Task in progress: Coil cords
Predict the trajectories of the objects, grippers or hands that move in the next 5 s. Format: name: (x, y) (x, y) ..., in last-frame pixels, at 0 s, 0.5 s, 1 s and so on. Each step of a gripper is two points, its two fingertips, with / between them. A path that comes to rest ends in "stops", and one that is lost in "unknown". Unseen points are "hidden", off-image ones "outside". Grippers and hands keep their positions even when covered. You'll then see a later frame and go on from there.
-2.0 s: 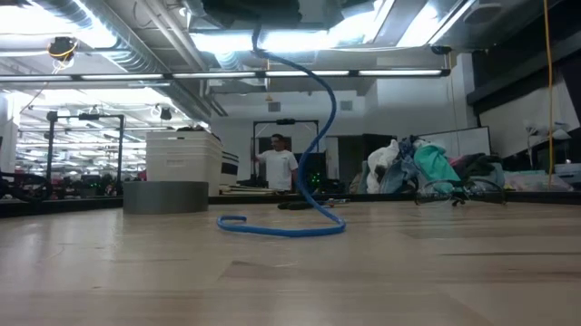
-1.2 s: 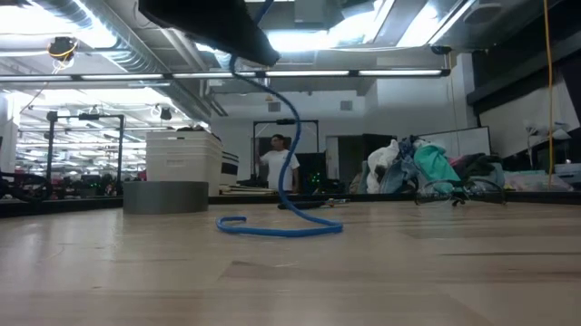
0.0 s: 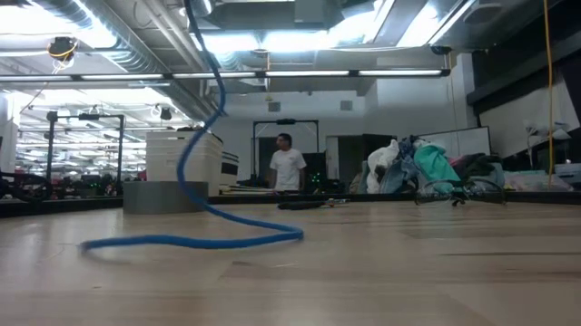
blue cable: (198, 158) (220, 158) (209, 145) (216, 152) (216, 149) (220, 149) (238, 147) (235, 150) (250, 159) (277, 163) (278, 152)
robot's left gripper: outside outside outside outside outside outside (363, 14)/(361, 11) (352, 9)/(350, 2) (350, 43)/(349, 36) (371, 124)/(368, 126) (349, 134)/(347, 135)

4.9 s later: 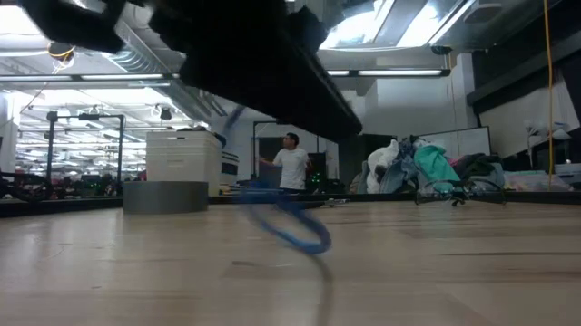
blue cable: (277, 154) (282, 147) (290, 154) (308, 154) (325, 156) (342, 158) (369, 161) (399, 165) (399, 164) stops
robot's left gripper: (348, 134)/(344, 137) (365, 116)/(365, 116) (284, 166)/(284, 166) (301, 122)/(292, 120) (295, 135)/(282, 136) (237, 157)/(222, 161) (260, 57)/(256, 60) outside outside outside (407, 19)/outside

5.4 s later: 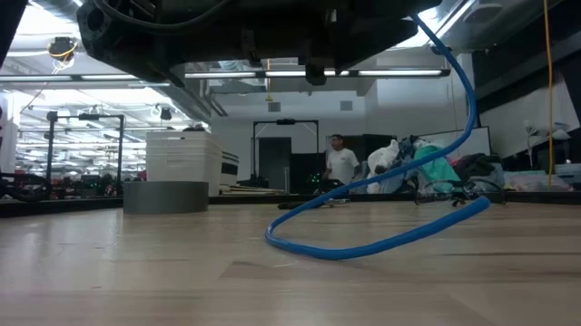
blue cable: (399, 158) (399, 158) (400, 159) (401, 160) (404, 166) (395, 177) (322, 186) (218, 181) (225, 170) (231, 158) (240, 149)
robot's left gripper: (413, 27)/(434, 1) (428, 57)/(451, 29) (435, 50)/(449, 34) (448, 47)/(459, 35) (452, 59)/(453, 58) (439, 84)/(440, 84) (386, 88)/(386, 88) (301, 47)/(301, 47) outside outside outside

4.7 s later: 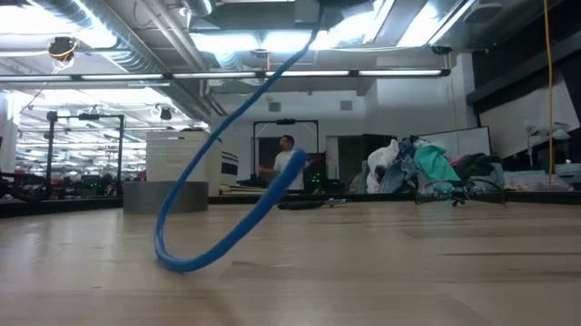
blue cable: (234, 154) (244, 146) (255, 139) (263, 139) (212, 130) (180, 139) (173, 158) (162, 174) (145, 178) (138, 161) (139, 143)
robot's left gripper: outside outside outside outside outside (340, 46)/(340, 46) (331, 35)/(331, 35) (331, 45)/(330, 44) (305, 25)/(304, 24) outside outside

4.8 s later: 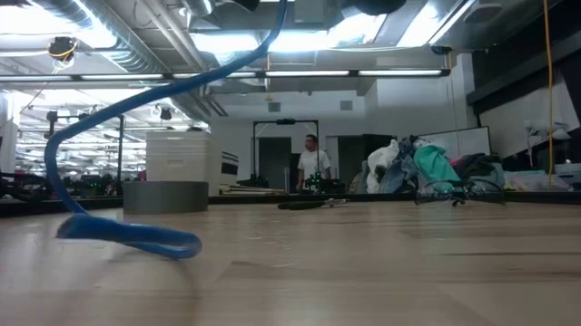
blue cable: (141, 145) (137, 141) (147, 140) (160, 140) (172, 140) (169, 152) (219, 157) (255, 154) (271, 148) (277, 145) (278, 145)
robot's left gripper: outside outside outside outside outside outside outside outside (306, 54)/(298, 54) outside (299, 11)/outside

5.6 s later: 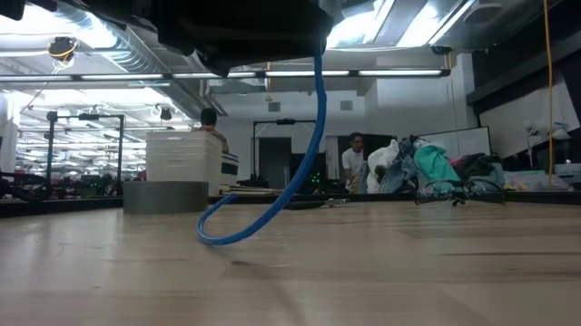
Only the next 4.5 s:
blue cable: (280, 145) (301, 145) (321, 151) (339, 165) (347, 176) (312, 172) (277, 168) (182, 149) (196, 127) (254, 91)
robot's left gripper: (321, 47)/(325, 34) (329, 47)/(329, 46) (351, 25)/(351, 24) (370, 38)/(369, 38) (339, 62)/(339, 61) (275, 27)/(275, 26) outside outside outside outside

